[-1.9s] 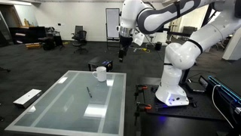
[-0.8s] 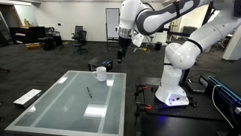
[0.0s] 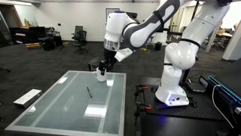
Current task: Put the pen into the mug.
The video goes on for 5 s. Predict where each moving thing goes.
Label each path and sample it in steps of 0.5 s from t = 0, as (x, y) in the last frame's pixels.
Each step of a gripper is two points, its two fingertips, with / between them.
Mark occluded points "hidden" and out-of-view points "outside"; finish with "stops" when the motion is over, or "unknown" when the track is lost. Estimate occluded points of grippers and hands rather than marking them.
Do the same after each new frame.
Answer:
gripper: (110, 69)/(102, 74) (102, 76)/(92, 80) (99, 80)/(88, 82) (98, 85)/(87, 87) (98, 89)/(87, 92) (97, 90)/(87, 92) (95, 88)/(84, 90) (94, 88)/(83, 89) (92, 89)/(85, 90) (89, 90)/(88, 90) (90, 89)/(89, 89)

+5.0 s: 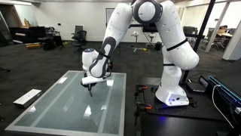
black pen: (90, 91) (96, 86) (100, 79) (104, 71) (107, 65) (107, 64) (105, 62) (102, 61) (99, 61) (98, 62) (98, 65)
gripper: (90, 89)/(89, 89) (94, 83)/(93, 84) (97, 77)/(96, 78) (102, 68)/(101, 69) (103, 65)/(103, 66) (104, 62)/(104, 63) (103, 59)/(103, 60) (101, 57)/(100, 58) (99, 56)/(98, 57) stops

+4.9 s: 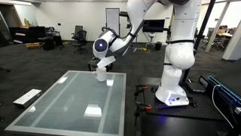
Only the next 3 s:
gripper: (99, 58)/(98, 58) (99, 57)/(98, 58) (100, 58)/(98, 59) (100, 61)/(99, 61) (101, 61)/(96, 63) (103, 61)/(94, 64) (101, 58)/(92, 61)

